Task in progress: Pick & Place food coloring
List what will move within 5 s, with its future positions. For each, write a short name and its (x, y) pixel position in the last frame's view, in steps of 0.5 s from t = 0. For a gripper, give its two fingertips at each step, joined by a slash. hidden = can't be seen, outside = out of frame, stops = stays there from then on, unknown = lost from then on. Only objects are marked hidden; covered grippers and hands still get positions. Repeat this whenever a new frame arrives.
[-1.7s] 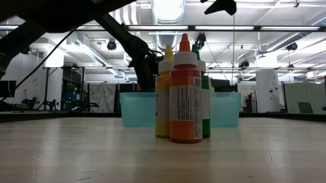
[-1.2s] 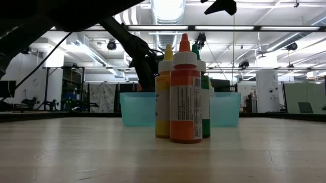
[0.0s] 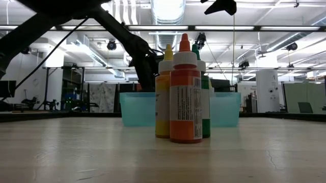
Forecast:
small pink food coloring bottle: hidden (157, 83) hidden hidden (175, 18) (182, 2) hidden hidden hidden hidden hidden
robot's left gripper: (158, 115)/(157, 115) (167, 94)/(167, 94) (167, 74)/(167, 74) (163, 52)/(163, 52) (171, 20)/(170, 18) (180, 2)/outside outside outside stops
robot's right gripper: (201, 3)/(204, 13) (201, 3)/(204, 13) (201, 3)/(204, 13) (201, 3)/(204, 12) outside/(200, 8) outside outside outside outside outside outside

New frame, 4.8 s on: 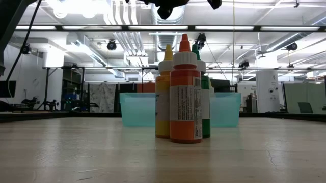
small pink food coloring bottle: hidden (190, 0) (189, 1) (185, 16) (186, 35) (189, 40) (191, 43) (189, 35) (188, 29) (185, 32) hidden
robot's left gripper: outside (185, 2)/outside (180, 4)/outside (177, 9)/outside (172, 17)/(171, 8) (152, 19)/(151, 9) (135, 15)/(135, 12) (135, 10)/(135, 10) stops
robot's right gripper: outside outside outside (187, 5)/(187, 7) (185, 31)/(185, 33) (187, 37)/(187, 38) (188, 39)/(189, 41) (189, 35)/(189, 37) (187, 21)/(187, 23) (183, 32)/(183, 33) (187, 55)/(187, 56)

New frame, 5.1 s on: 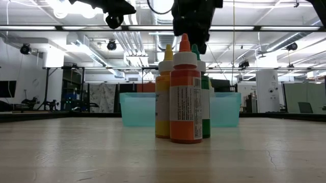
robot's right gripper: (189, 61)/(189, 62) (188, 81)/(187, 81) (185, 91)/(185, 91) (187, 100)/(187, 100) (186, 105)/(186, 105) stops

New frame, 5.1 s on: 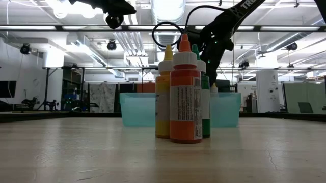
robot's left gripper: (135, 10)/(135, 10) (135, 10)/(135, 10) (135, 10)/(135, 10) (135, 10)/(135, 10) (135, 10)/(135, 10) (134, 18)/(134, 18) (132, 9)/(132, 9) (131, 5)/(131, 5) (129, 4)/(129, 4) outside outside
robot's right gripper: (187, 107)/(187, 108) (180, 98)/(181, 99) (175, 82)/(176, 84) (184, 70)/(185, 73) (191, 68)/(193, 70) (194, 57)/(195, 58) (195, 58)/(195, 59) (196, 59)/(196, 60) (197, 63)/(198, 64) stops

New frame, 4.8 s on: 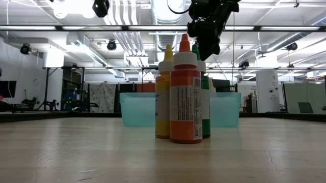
robot's left gripper: outside outside (114, 16)/(114, 16) (110, 7)/(110, 7) (99, 13)/(99, 13) (94, 29)/(94, 29) (94, 43)/(94, 43) (93, 48)/(93, 48) (91, 55)/(91, 55) stops
robot's right gripper: (196, 63)/(197, 63) (196, 62)/(197, 63) (195, 62)/(196, 62) (194, 61)/(195, 62) (193, 61)/(194, 61) (193, 61)/(194, 61) (193, 61)/(194, 61) (193, 61)/(194, 61) (193, 61)/(194, 61) (193, 60)/(193, 61) (190, 59)/(191, 60)

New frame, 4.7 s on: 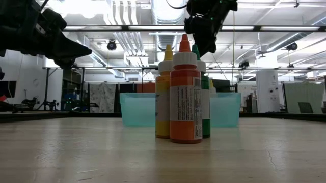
robot's left gripper: (91, 55)/(91, 55) (90, 52)/(90, 52) (88, 56)/(88, 56) (83, 71)/(83, 71) (82, 60)/(82, 60) (78, 51)/(78, 51) (76, 47)/(76, 47) (76, 44)/(76, 44) (76, 44)/(76, 44) (76, 44)/(76, 44) (77, 49)/(77, 49)

